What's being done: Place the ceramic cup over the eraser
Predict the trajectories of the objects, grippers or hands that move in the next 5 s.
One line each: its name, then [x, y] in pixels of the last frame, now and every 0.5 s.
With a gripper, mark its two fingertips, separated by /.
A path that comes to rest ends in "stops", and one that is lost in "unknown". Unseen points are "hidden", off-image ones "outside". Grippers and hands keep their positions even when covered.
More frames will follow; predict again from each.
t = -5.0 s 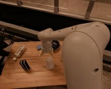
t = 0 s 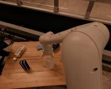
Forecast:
translucent white cup: [50, 64] [49, 63] [47, 63] [46, 62] [45, 61] [44, 61] [42, 60] [41, 60] [40, 59] [39, 59] [38, 58]
robot's right gripper: [42, 58]/[54, 59] [44, 60]/[56, 60] [43, 60]/[55, 60] [42, 59]/[54, 60] [45, 62]/[57, 63] [46, 63]/[55, 64] [49, 62]/[51, 62] [48, 60]/[49, 60] [43, 58]/[45, 58] [40, 57]/[41, 57] [37, 58]/[39, 57]

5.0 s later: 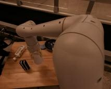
translucent white cup: [38, 58] [36, 58] [34, 58] [33, 58] [31, 58] [29, 58] [28, 57] [26, 57] [24, 57] [23, 57] [21, 57]
robot's right gripper: [37, 58]/[39, 57] [34, 59]/[36, 58] [32, 58]/[33, 57] [30, 57]/[31, 56] [27, 58]/[29, 57] [25, 61]/[26, 60] [26, 61]/[28, 60] [25, 62]/[27, 61] [23, 60]/[25, 59] [21, 57]/[24, 56] [21, 57]/[22, 56]

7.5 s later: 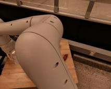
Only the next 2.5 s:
translucent white cup: [18, 58] [18, 58] [19, 59] [19, 59] [19, 60] [19, 60]
robot's right gripper: [18, 57]/[19, 56] [19, 57]/[21, 56] [19, 58]/[20, 57] [19, 58]/[20, 58] [19, 59]/[20, 58] [20, 59]/[20, 59]

